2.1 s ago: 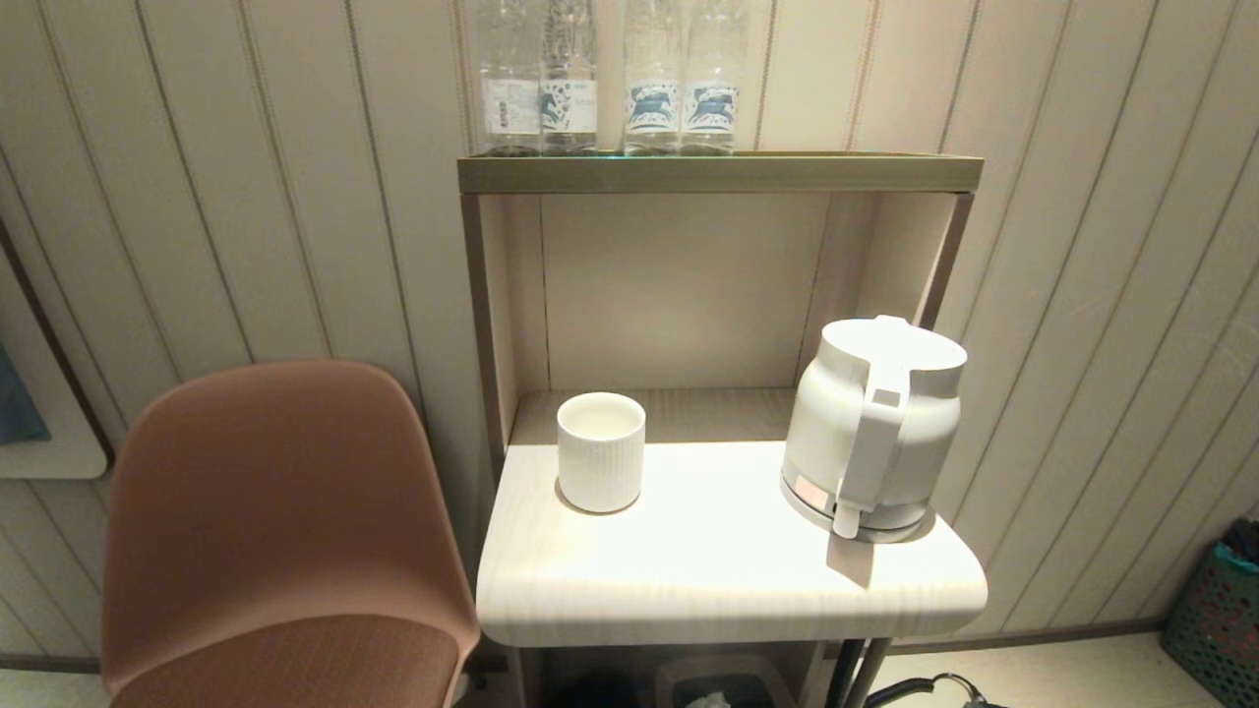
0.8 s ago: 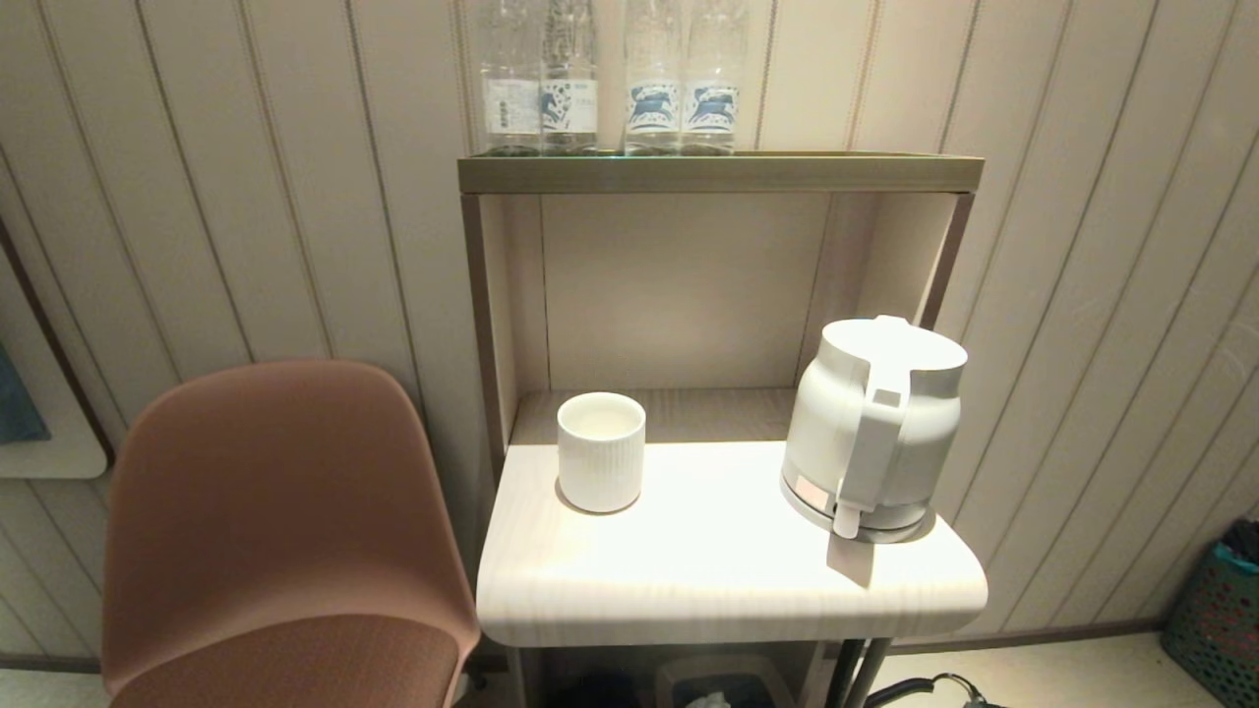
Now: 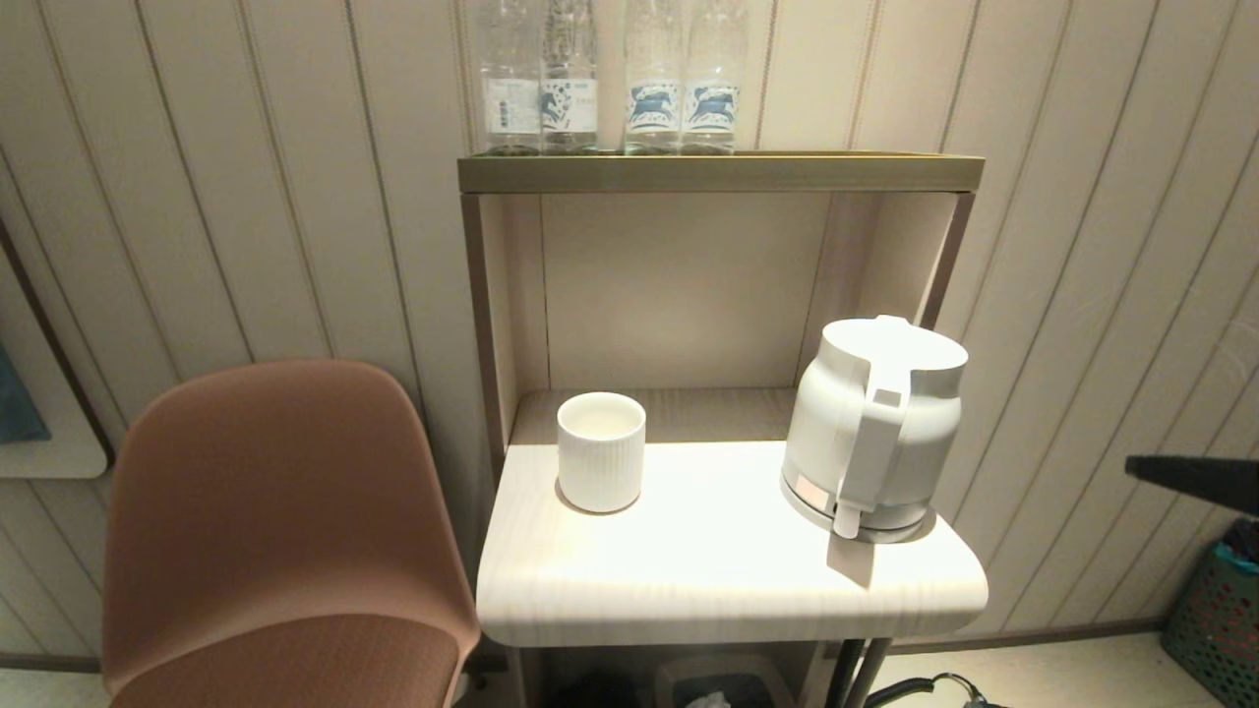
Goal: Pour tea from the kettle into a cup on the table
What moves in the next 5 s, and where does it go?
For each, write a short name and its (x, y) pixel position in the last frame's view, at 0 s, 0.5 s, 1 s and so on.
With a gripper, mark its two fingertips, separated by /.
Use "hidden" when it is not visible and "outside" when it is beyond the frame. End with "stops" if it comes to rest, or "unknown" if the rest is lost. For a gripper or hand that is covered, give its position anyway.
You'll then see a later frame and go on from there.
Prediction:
robot's right gripper: (1114, 426)/(1118, 426) (1036, 433)/(1041, 433) (887, 421)/(904, 421) (830, 417)/(932, 419) (803, 421)/(932, 430) (795, 385)/(925, 403) (804, 393)/(938, 410) (834, 393)/(974, 414) (851, 393)/(995, 415) (870, 392)/(1016, 417) (887, 393)/(1038, 419)

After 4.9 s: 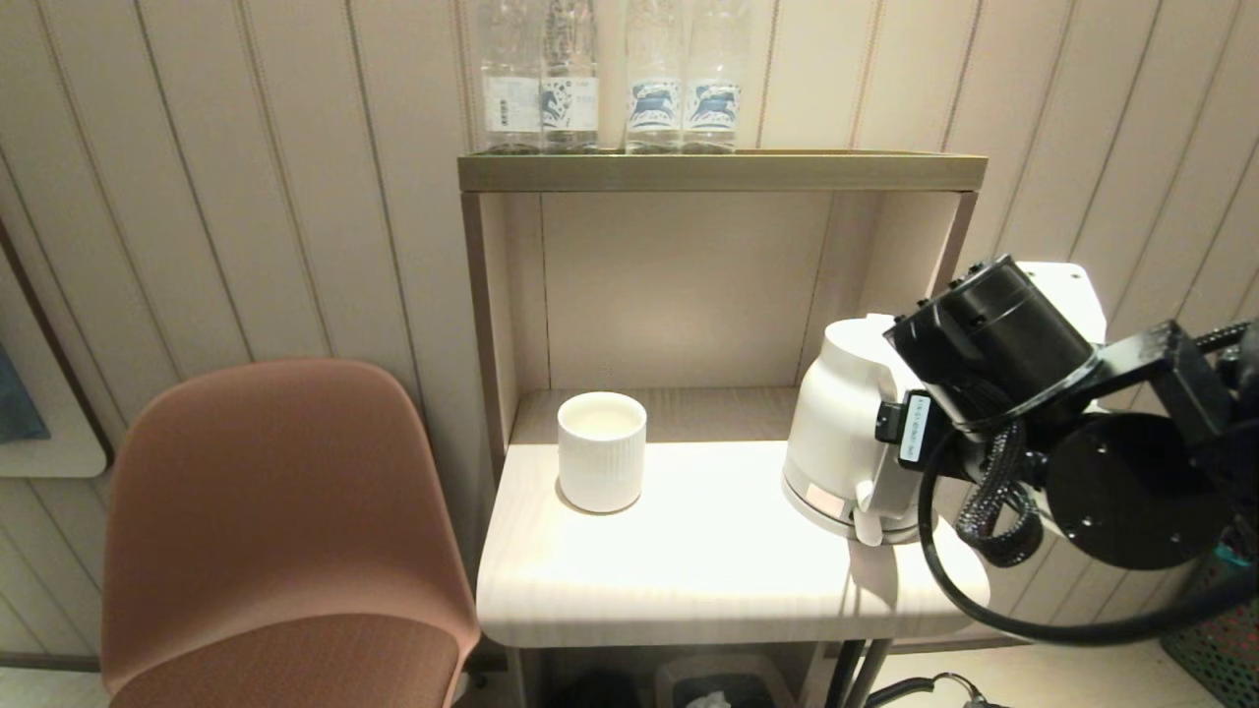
robot's right gripper: (884, 394)/(1034, 419) (905, 394)/(1058, 420) (921, 385)/(1074, 411) (927, 385)/(1080, 411) (934, 375)/(1084, 398) (932, 384)/(1080, 408) (933, 394)/(1079, 417) (927, 395)/(1073, 421) (925, 404)/(1073, 429) (947, 417)/(1102, 448) (951, 416)/(1106, 448)

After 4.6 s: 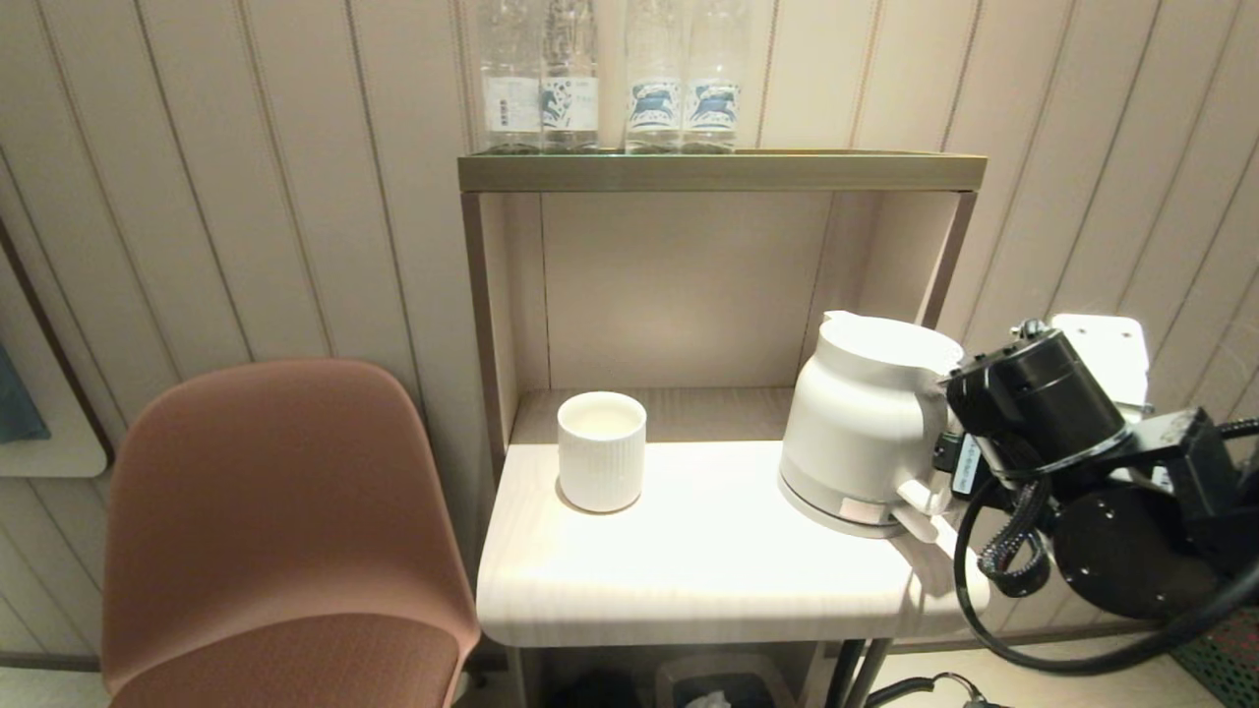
robot's right gripper: (949, 420)/(1105, 451) (953, 415)/(1107, 447) (956, 413)/(1109, 446) (968, 418)/(1125, 453) (975, 406)/(1131, 441) (987, 414)/(1098, 439) (1024, 422)/(1052, 428) (1005, 417)/(1031, 423) (972, 396)/(997, 402) (974, 380)/(999, 387) (980, 356)/(1005, 363)

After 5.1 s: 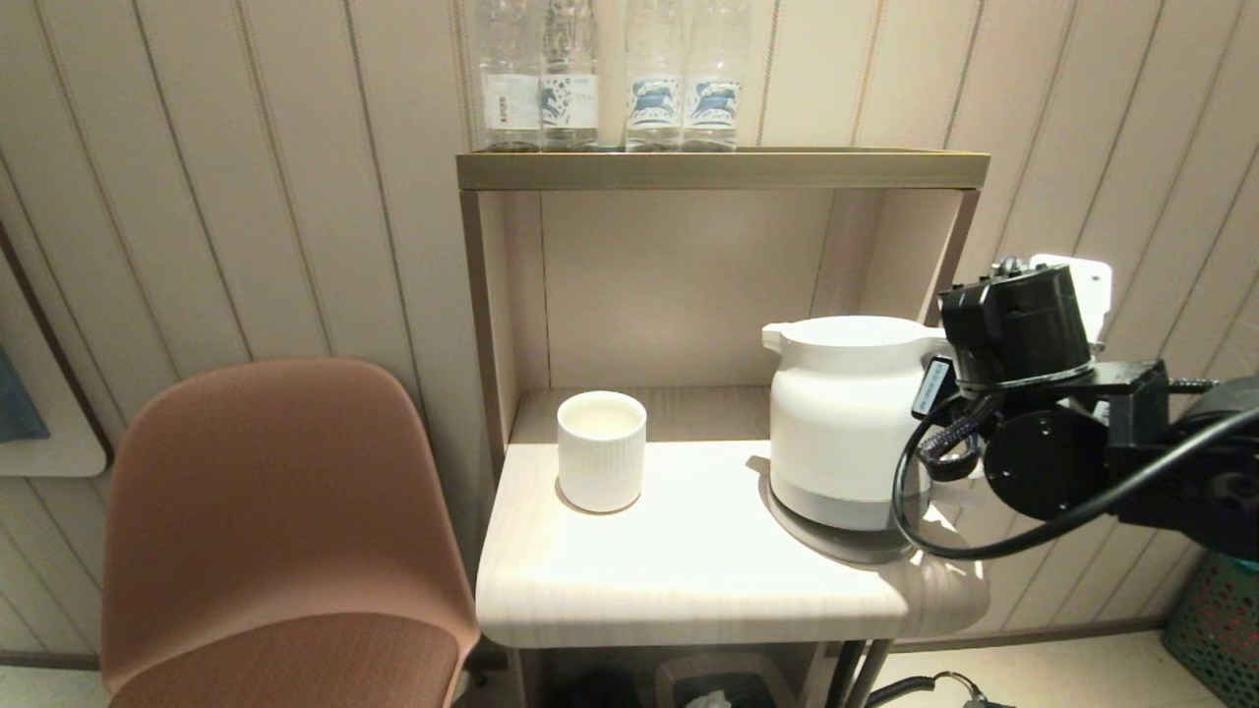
white electric kettle: (864, 419) (851, 400) (838, 382) (813, 376) (789, 380) (771, 389) (754, 398) (738, 407) (739, 411) (740, 408) (739, 396)
robot's right gripper: (981, 355)/(1006, 362) (979, 335)/(1004, 342) (963, 306)/(987, 314) (934, 290)/(959, 298) (906, 285)/(932, 291) (874, 295)/(900, 300) (848, 292)/(874, 295) (834, 299)/(860, 301) (833, 302)/(859, 302) (829, 293)/(855, 292) (827, 278)/(853, 276)

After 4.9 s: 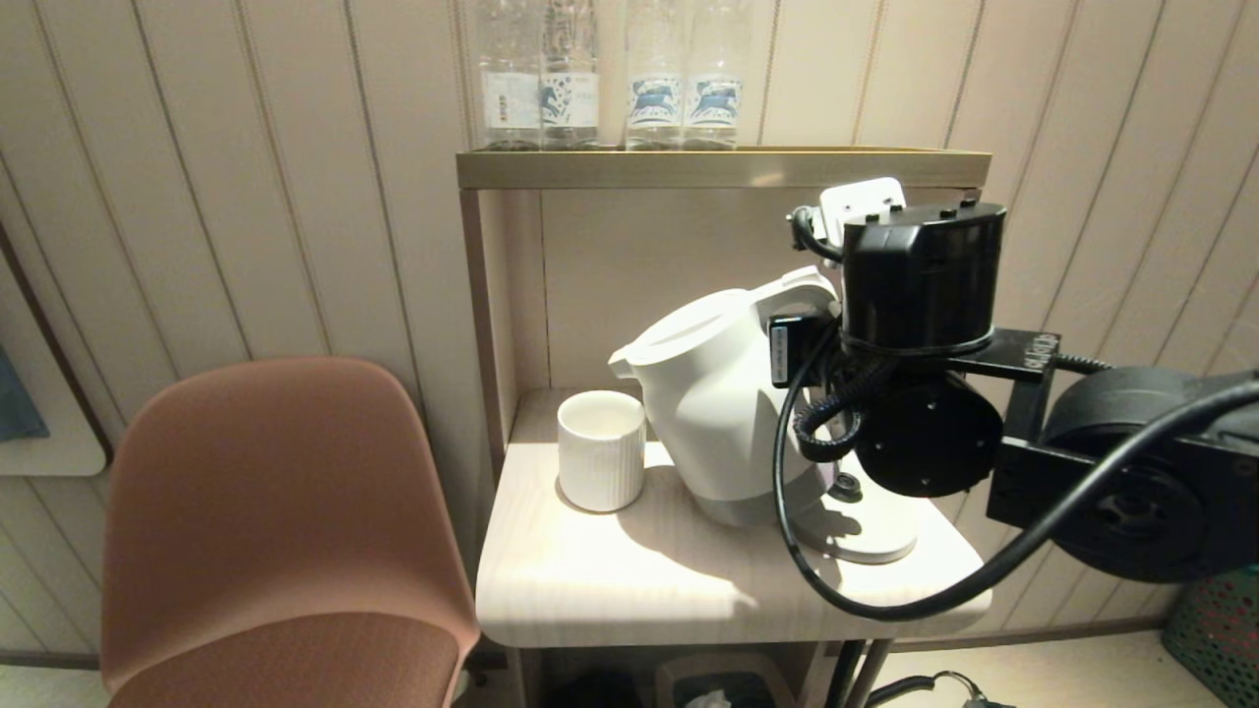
robot's right gripper: (828, 281)/(854, 279) (825, 271)/(851, 268) (821, 265)/(847, 261) (816, 259)/(842, 254) (804, 260)/(830, 253) (802, 259)/(828, 251) (806, 264)/(832, 256) (804, 256)/(829, 247) (802, 253)/(827, 243) (802, 256)/(827, 247) (800, 263)/(824, 253)

